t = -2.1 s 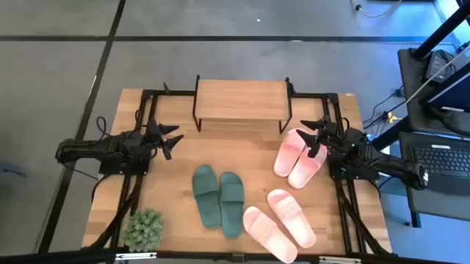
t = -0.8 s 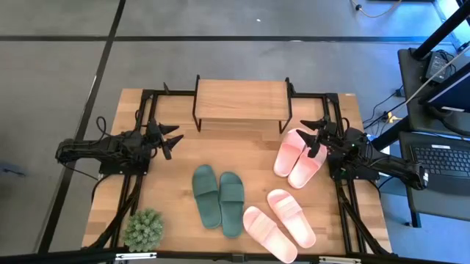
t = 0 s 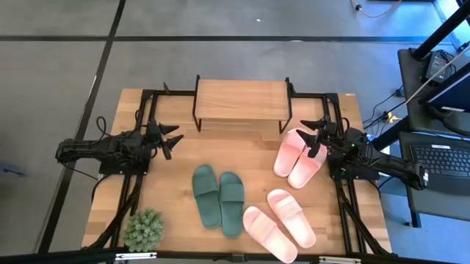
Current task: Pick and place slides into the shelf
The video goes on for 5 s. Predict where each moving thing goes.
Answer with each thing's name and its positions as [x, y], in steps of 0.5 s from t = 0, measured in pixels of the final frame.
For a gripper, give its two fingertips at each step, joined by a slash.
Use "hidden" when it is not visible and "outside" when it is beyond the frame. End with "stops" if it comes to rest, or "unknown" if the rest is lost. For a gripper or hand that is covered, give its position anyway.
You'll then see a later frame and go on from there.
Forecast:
robot's right gripper: [296, 130]/[300, 121] [296, 130]/[300, 121] [296, 130]/[300, 121] [296, 130]/[300, 121] [297, 129]/[300, 121] [297, 129]/[300, 122] [302, 128]/[305, 117] [293, 131]/[296, 120] [287, 151]/[289, 140] [306, 157]/[313, 148] [311, 162]/[317, 154]

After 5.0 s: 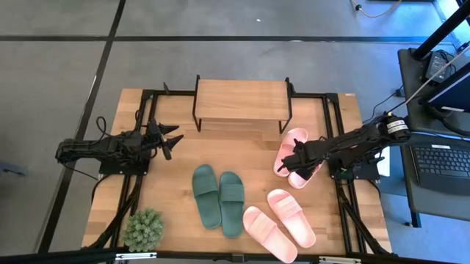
pink slide sandal: [308, 164] [308, 164] [308, 164] [309, 164] [300, 163] [283, 150] [262, 108] [258, 95] stops
pink slide sandal: [291, 153] [291, 153] [291, 153] [291, 153] [287, 152] [281, 152] stops
robot's right gripper: [311, 162]/[317, 154] [310, 158]/[316, 150] [313, 157]/[316, 152] [319, 154]/[319, 154] [308, 160]/[309, 159] [278, 135]/[278, 135] [263, 89]/[263, 88] [262, 81]/[262, 81] stops

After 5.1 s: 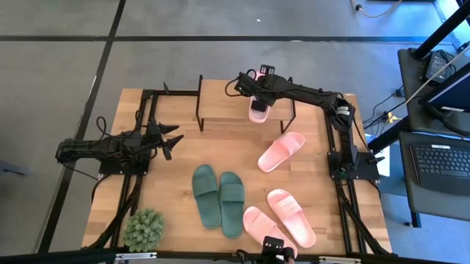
robot's right gripper: [263, 85]/[264, 83] [263, 88]/[264, 80] [264, 86]/[266, 78] [261, 88]/[263, 79] [267, 91]/[269, 82] [275, 103]/[275, 95] [273, 110]/[272, 101] [267, 127]/[268, 118] [268, 143]/[269, 134] [278, 152]/[280, 144] [280, 157]/[284, 149]

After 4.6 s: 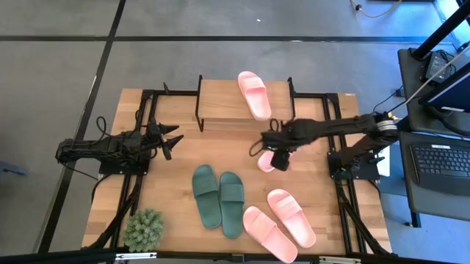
pink slide sandal: [281, 152] [281, 152] [281, 152] [282, 151] [283, 151] [285, 152] [279, 157] [263, 158] [245, 135] [239, 101] [231, 86]
robot's right gripper: [279, 153]/[282, 145] [281, 157]/[285, 150] [282, 154]/[286, 147] [285, 154]/[289, 147] [291, 149]/[296, 143] [294, 146]/[294, 146] [288, 150]/[288, 149] [268, 150]/[268, 150] [247, 121]/[247, 121] [247, 84]/[247, 84] [237, 72]/[238, 71]

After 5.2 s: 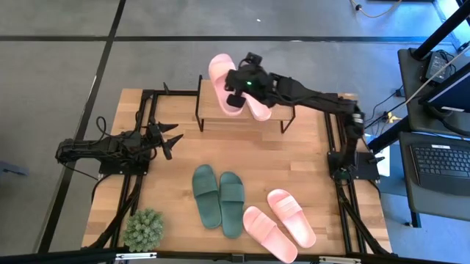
pink slide sandal: [226, 84] [228, 89] [230, 93] [231, 95] [232, 95] [233, 94] stops
robot's right gripper: [231, 71]/[232, 71] [232, 79]/[232, 78] [234, 84]/[234, 84] [237, 85]/[237, 84] [237, 85]/[237, 85] [237, 85]/[237, 85] [238, 87]/[238, 87] [243, 83]/[243, 83] [243, 85]/[244, 82] stops

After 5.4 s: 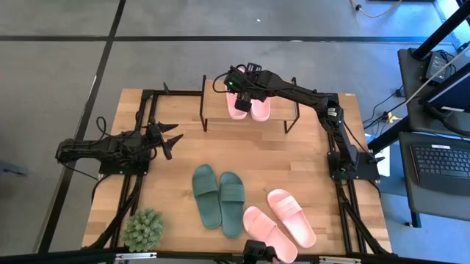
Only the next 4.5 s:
robot's right gripper: [243, 90]/[246, 80] [243, 91]/[247, 79] [240, 95]/[244, 82] [240, 97]/[244, 84] [249, 146]/[252, 131] [263, 199]/[266, 182] [274, 230]/[272, 214] [281, 230]/[278, 215] [296, 217]/[294, 204] [297, 208]/[295, 197]

